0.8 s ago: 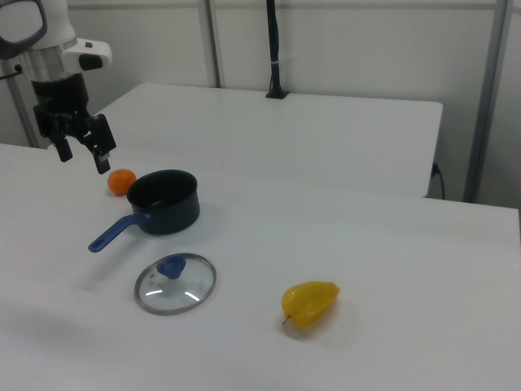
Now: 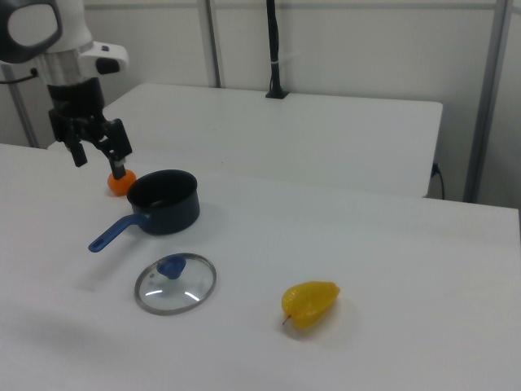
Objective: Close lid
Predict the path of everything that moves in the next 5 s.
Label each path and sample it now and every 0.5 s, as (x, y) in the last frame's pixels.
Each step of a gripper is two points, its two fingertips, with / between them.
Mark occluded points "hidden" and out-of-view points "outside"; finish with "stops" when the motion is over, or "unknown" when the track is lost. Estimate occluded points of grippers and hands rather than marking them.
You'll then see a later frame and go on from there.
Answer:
glass lid with blue knob: (175, 283) (175, 283) (175, 283) (174, 282) (174, 282) (185, 273) (191, 226) (171, 179) (163, 171) (161, 177) (160, 182)
black robot gripper: (81, 165)/(119, 178) (124, 219)/(162, 234) (139, 242)/(172, 255) (148, 256)/(175, 267) (158, 270)/(178, 279) (168, 261)/(188, 270) (173, 212)/(195, 219) (153, 165)/(175, 172) (144, 158)/(166, 164) (143, 165)/(165, 169) (142, 171)/(164, 174)

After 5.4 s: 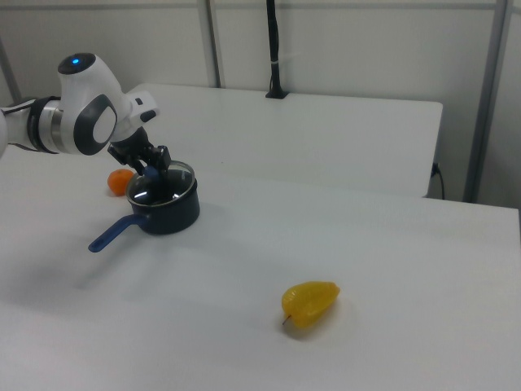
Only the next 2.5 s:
black robot gripper: (142, 173)/(164, 177) (139, 176)/(166, 178) (136, 176)/(168, 178) (126, 172)/(162, 176) (92, 170)/(132, 177) (71, 169)/(113, 178)

